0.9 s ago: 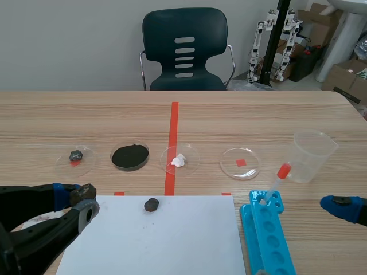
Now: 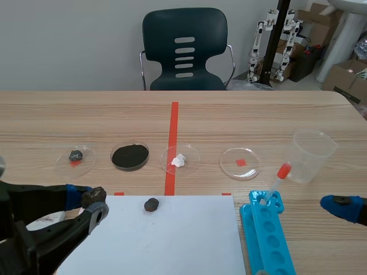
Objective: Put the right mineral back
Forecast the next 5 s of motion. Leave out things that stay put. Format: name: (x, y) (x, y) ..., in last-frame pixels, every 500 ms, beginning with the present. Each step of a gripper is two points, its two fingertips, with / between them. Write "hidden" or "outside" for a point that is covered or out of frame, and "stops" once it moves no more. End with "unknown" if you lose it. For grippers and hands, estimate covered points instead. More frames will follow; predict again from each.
dark brown mineral chunk: (93, 198) (159, 196) (203, 190) (218, 193) (215, 199) (213, 202) stops
robot's left gripper: (92, 199)/(97, 205) (159, 195)/(164, 200) (201, 185)/(206, 189) (217, 192)/(221, 195) (212, 200)/(216, 203) (201, 191)/(229, 213) (197, 179)/(232, 208) (184, 140)/(225, 167) (135, 138)/(178, 151) stops

